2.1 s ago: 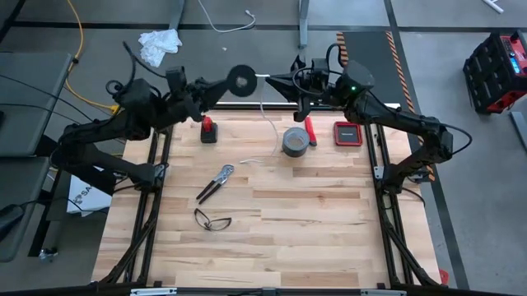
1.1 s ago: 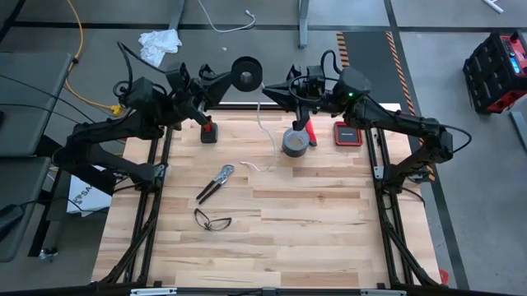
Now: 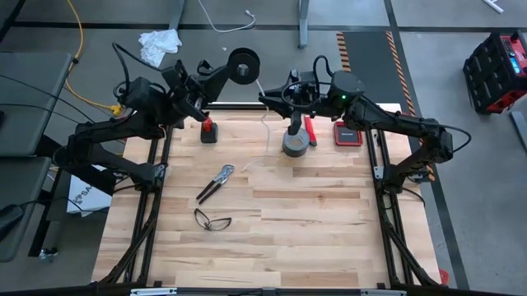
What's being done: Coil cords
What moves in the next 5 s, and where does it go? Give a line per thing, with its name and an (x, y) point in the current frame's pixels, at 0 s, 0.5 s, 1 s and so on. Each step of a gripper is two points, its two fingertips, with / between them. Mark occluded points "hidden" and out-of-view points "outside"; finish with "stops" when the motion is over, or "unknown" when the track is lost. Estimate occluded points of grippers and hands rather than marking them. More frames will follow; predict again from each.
black spool: (243, 66) (240, 65) (238, 64) (236, 63) (236, 63) (242, 65) (255, 73) (264, 86) (270, 97) (269, 111) (259, 118)
white cord: (264, 119) (263, 120) (261, 120) (260, 120) (260, 120) (258, 123) (254, 129) (251, 129) (250, 123) (254, 133) (255, 125)
robot's left gripper: (233, 65)/(233, 65) (233, 67)/(233, 67) (228, 65)/(228, 65) (227, 63)/(227, 63) (227, 63)/(227, 63) (226, 61)/(226, 61) (250, 72)/(250, 72) (252, 77)/(252, 77) (262, 90)/(262, 90) (262, 107)/(262, 107) (253, 113)/(253, 113)
robot's right gripper: (259, 98)/(259, 95) (258, 101)/(259, 98) (258, 102)/(259, 98) (258, 101)/(258, 100) (258, 106)/(258, 102) (258, 105)/(258, 105) (253, 116)/(253, 116) (253, 113)/(253, 113) (251, 109)/(251, 109) (253, 98)/(253, 98) (254, 96)/(254, 96)

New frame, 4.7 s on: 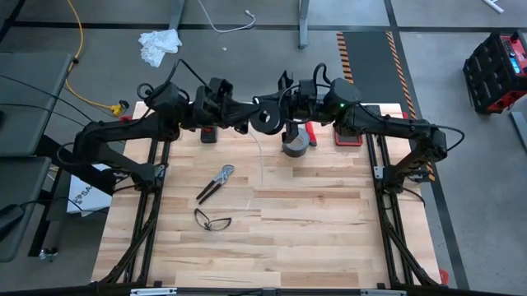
black spool: (268, 117) (254, 119) (248, 113) (242, 95) (236, 81) (233, 76) (232, 73) (231, 71) (231, 70) (237, 79) (249, 94)
white cord: (257, 140) (254, 115) (248, 97) (254, 141) (267, 123) (255, 127) (252, 127) (254, 126) (257, 125) (255, 127) (251, 132)
robot's left gripper: (260, 112)/(260, 112) (248, 114)/(248, 114) (242, 106)/(242, 106) (236, 90)/(236, 90) (228, 78)/(228, 78) (224, 71)/(224, 71) (223, 68)/(223, 68) (222, 67)/(222, 67) (222, 66)/(222, 66) (227, 61)/(227, 61) (253, 83)/(253, 83)
robot's right gripper: (254, 97)/(254, 97) (256, 92)/(256, 92) (261, 83)/(261, 83) (267, 83)/(267, 83) (267, 108)/(267, 102) (257, 115)/(259, 105) (252, 115)/(255, 105) (255, 114)/(259, 104) (255, 110)/(257, 106) (249, 117)/(250, 117) (244, 111)/(244, 111)

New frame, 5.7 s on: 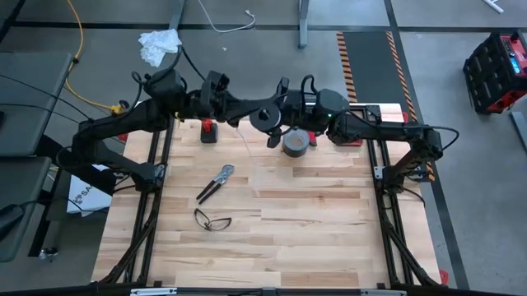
black spool: (265, 117) (249, 117) (243, 96) (239, 73) (238, 70) (239, 72) (242, 73) (245, 75) (244, 82) stops
white cord: (245, 140) (250, 112) (259, 101) (265, 98) (266, 90) (265, 103) (267, 106) stops
robot's left gripper: (259, 110)/(259, 110) (242, 114)/(242, 114) (236, 90)/(236, 90) (232, 72)/(232, 72) (229, 67)/(229, 67) (231, 70)/(231, 70) (238, 72)/(238, 72) (239, 75)/(239, 75) (237, 88)/(237, 88) (236, 85)/(236, 85) (234, 81)/(234, 81)
robot's right gripper: (246, 101)/(246, 101) (256, 88)/(256, 88) (260, 89)/(260, 89) (260, 88)/(260, 88) (262, 99)/(263, 96) (273, 109)/(276, 102) (280, 111)/(283, 104) (286, 123)/(289, 117) (272, 122)/(274, 115) (274, 127)/(277, 120) (276, 135)/(278, 128)

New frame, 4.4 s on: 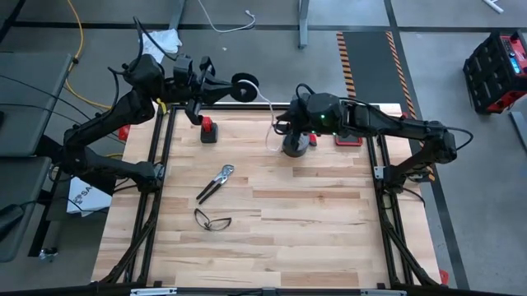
black spool: (244, 87) (243, 85) (242, 81) (238, 76) (235, 71) (234, 71) (234, 70) (242, 64) (252, 73) (261, 88) (263, 106)
white cord: (270, 108) (269, 106) (267, 103) (266, 99) (264, 96) (263, 96) (263, 96) (260, 100) (253, 110) (243, 123) (240, 126)
robot's left gripper: (236, 87)/(236, 87) (234, 80)/(234, 80) (236, 80)/(236, 80) (237, 76)/(237, 76) (226, 71)/(226, 71) (225, 71)/(225, 71) (225, 70)/(225, 70) (228, 57)/(228, 57) (247, 72)/(247, 72) (257, 84)/(257, 84) (256, 100)/(256, 100)
robot's right gripper: (274, 126)/(277, 119) (275, 134)/(278, 128) (278, 135)/(278, 130) (274, 125)/(275, 121) (265, 116)/(267, 108) (260, 119)/(262, 111) (260, 115)/(262, 111) (249, 119)/(249, 119) (240, 121)/(240, 121) stops

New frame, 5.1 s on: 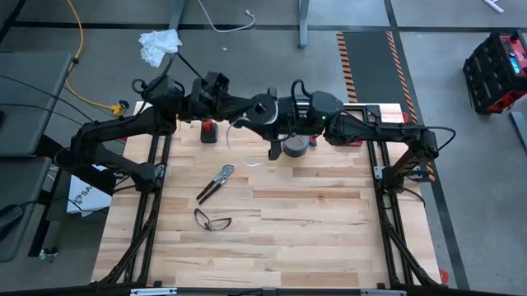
black spool: (263, 110) (259, 126) (254, 133) (249, 149) (250, 157) (255, 151) (254, 135) (250, 121) (250, 121) (251, 114) (252, 99)
white cord: (240, 126) (240, 127) (236, 134) (233, 141) (238, 149) (252, 147) (261, 134) (266, 121) (267, 125) (266, 134) (264, 133)
robot's left gripper: (255, 102)/(255, 102) (251, 119)/(251, 119) (246, 126)/(246, 126) (245, 140)/(245, 140) (242, 154)/(242, 154) (250, 145)/(250, 145) (248, 135)/(248, 135) (243, 122)/(243, 122) (243, 120)/(243, 120) (245, 118)/(245, 118) (245, 96)/(245, 96)
robot's right gripper: (238, 120)/(238, 120) (238, 122)/(238, 122) (243, 114)/(243, 114) (251, 103)/(251, 103) (261, 127)/(261, 127) (263, 136)/(263, 130) (282, 119)/(282, 111) (270, 125)/(271, 117) (268, 126)/(268, 125) (270, 128)/(270, 127) (266, 126)/(266, 125)

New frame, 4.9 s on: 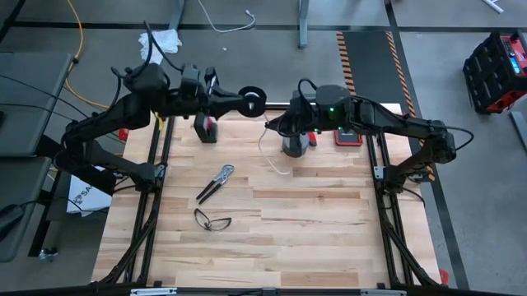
black spool: (252, 101) (249, 91) (241, 78) (238, 74) (237, 70) (243, 71) stops
white cord: (264, 133) (262, 130) (261, 125) stops
robot's left gripper: (244, 98)/(244, 98) (241, 85)/(241, 85) (232, 72)/(232, 72) (227, 66)/(227, 66) (227, 62)/(227, 62) (231, 62)/(231, 62) stops
robot's right gripper: (266, 126)/(266, 126) (263, 127)/(263, 122) (262, 125)/(262, 120) (262, 132)/(261, 123) (259, 130)/(258, 120) (256, 129)/(255, 120) (256, 126)/(256, 123) (262, 124)/(261, 115) stops

